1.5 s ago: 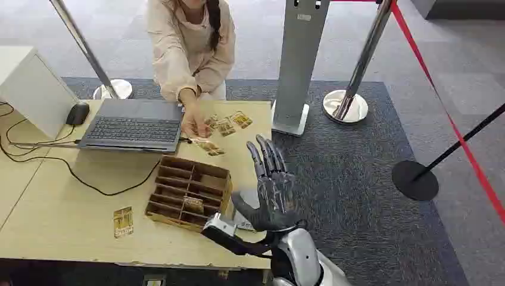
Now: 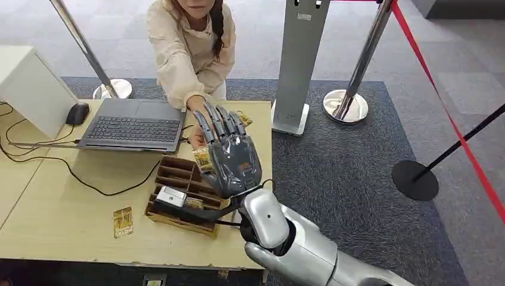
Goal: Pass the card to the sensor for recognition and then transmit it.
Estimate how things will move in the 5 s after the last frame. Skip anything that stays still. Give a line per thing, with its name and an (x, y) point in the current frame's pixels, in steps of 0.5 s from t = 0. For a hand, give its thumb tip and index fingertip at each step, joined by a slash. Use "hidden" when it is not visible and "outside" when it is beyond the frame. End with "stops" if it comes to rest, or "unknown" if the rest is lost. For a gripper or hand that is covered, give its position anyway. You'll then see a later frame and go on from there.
yellow printed card: (204, 160) (205, 154) (207, 149) (223, 137) (268, 145) (277, 169) (281, 180) (284, 187) (285, 193) (284, 192) (277, 199)
robot hand: (203, 173)/(196, 112) (202, 163)/(197, 128) (201, 153)/(198, 143) (219, 141)/(219, 130) (269, 147)/(272, 136) (282, 169)/(283, 159) (286, 179)/(288, 170) (289, 186)/(292, 177) (291, 191)/(295, 183) (288, 192)/(293, 183) (281, 199)/(286, 190)
human hand on the left: (204, 145)/(197, 150) (208, 139)/(210, 143) (213, 133)/(223, 135) (175, 74)/(178, 79) (166, 50)/(171, 55) (172, 50)/(178, 54) stops

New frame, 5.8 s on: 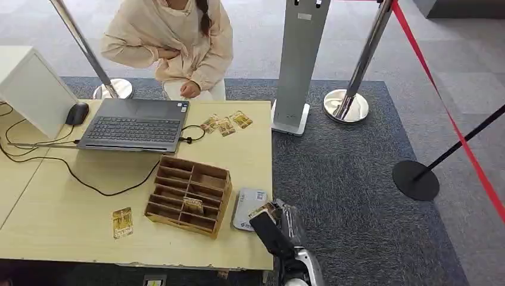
yellow printed card: (264, 213) (264, 204) (266, 168) (253, 129) (233, 109) (224, 102) (219, 104) (211, 111) (204, 117) hidden hidden
robot hand: (269, 213)/(271, 205) (267, 205)/(271, 196) (267, 170)/(271, 159) (251, 132)/(254, 121) (230, 114)/(231, 102) (222, 108)/(222, 95) (216, 114)/(217, 91) (208, 126)/(209, 86) (200, 137)/(201, 81) (184, 153)/(181, 92) (178, 170)/(172, 103)
human hand on the left: (174, 51)/(181, 53) (174, 51)/(181, 53) (174, 51)/(181, 53) (173, 51)/(180, 53) (169, 52)/(175, 54) (163, 55)/(170, 59) (161, 56)/(168, 61) (161, 55)/(169, 60) (162, 54)/(169, 60) (168, 52)/(175, 55) (170, 49)/(177, 52)
human hand on the right: (185, 85)/(181, 92) (185, 85)/(181, 92) (185, 85)/(181, 92) (193, 75)/(189, 82) (200, 74)/(196, 89) (209, 87)/(196, 109) (214, 97)/(198, 119) (212, 102)/(202, 124) (210, 107)/(207, 129) (229, 109)/(235, 115) (169, 9)/(164, 2)

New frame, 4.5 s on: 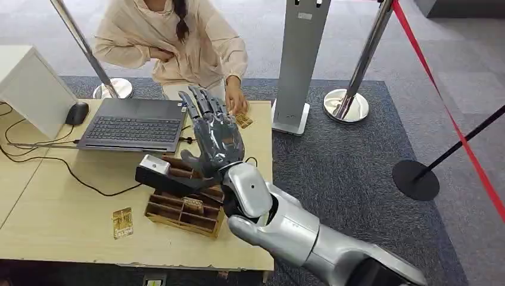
robot hand: (184, 153)/(181, 92) (178, 170)/(172, 103) (183, 193)/(176, 128) (192, 210)/(185, 146) (204, 223)/(196, 161) (216, 236)/(208, 176) (221, 241)/(213, 182) (221, 241)/(213, 183) (222, 241)/(214, 183) (223, 240)/(215, 182) (228, 235)/(222, 178)
human hand on the right: (229, 109)/(235, 115) (169, 9)/(164, 2) (182, 3)/(178, 0) (186, 1)/(181, 0) (182, 2)/(177, 0) (178, 3)/(172, 0) (175, 3)/(168, 0) (171, 3)/(165, 0) (170, 2)/(163, 0) (170, 2)/(163, 0) (161, 6)/(155, 5)

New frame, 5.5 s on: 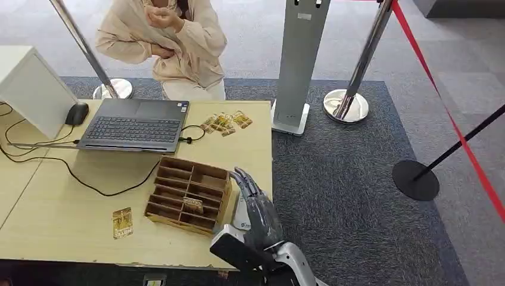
robot hand: (233, 231)/(230, 173) (230, 232)/(226, 175) (226, 231)/(222, 180) (222, 227)/(220, 189) (217, 223)/(217, 199) (205, 222)/(204, 201) (182, 225)/(177, 192) (159, 227)/(150, 184) (157, 234)/(148, 185) stops
human hand on the right: (151, 10)/(146, 9) (154, 7)/(146, 4) (156, 5)/(147, 1) (157, 4)/(149, 0) (158, 4)/(151, 0) (163, 15)/(158, 13) (175, 42)/(171, 45) (187, 69)/(185, 76) (212, 63)/(215, 70) (192, 59)/(197, 67) (174, 30)/(171, 37)

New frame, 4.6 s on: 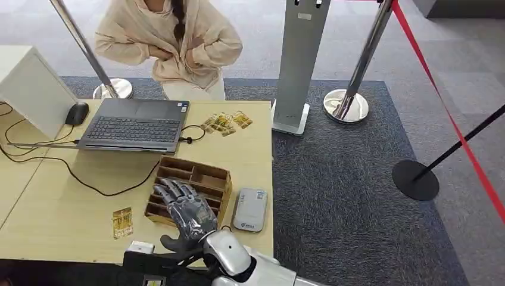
robot hand: (163, 238)/(154, 186) (160, 235)/(151, 184) (173, 222)/(162, 174) (179, 217)/(168, 172) (182, 216)/(171, 173) (183, 217)/(172, 177) (185, 218)/(174, 181) (189, 219)/(179, 184) (192, 217)/(184, 191) (194, 215)/(186, 196) (194, 214)/(186, 198)
human hand on the left: (166, 51)/(174, 55) (169, 50)/(176, 53) (168, 49)/(175, 53) (167, 50)/(175, 53) (166, 53)/(173, 57) (164, 57)/(171, 62) (162, 61)/(169, 66) stops
human hand on the right: (188, 58)/(193, 67) (170, 23)/(166, 29) (161, 4)/(155, 0) (163, 6)/(156, 0) (169, 42)/(166, 40) (178, 101)/(180, 108) (185, 148)/(192, 162) stops

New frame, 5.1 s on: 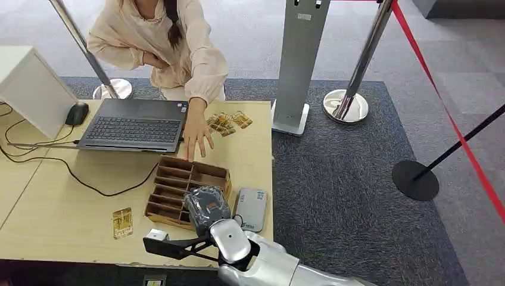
robot hand: (194, 213)/(186, 198) (194, 213)/(186, 198) (195, 213)/(186, 198) (195, 213)/(183, 179) (194, 210)/(180, 164) (197, 210)/(184, 169) (202, 209)/(192, 175) (205, 210)/(197, 184) (208, 210)/(202, 194) stops
human hand on the right: (185, 147)/(190, 161) (185, 147)/(190, 162) (185, 147)/(190, 162) (185, 147)/(190, 162) (184, 147)/(190, 162) (184, 147)/(190, 162) (184, 147)/(190, 162) outside outside (178, 4)/(174, 0) (182, 14)/(179, 7)

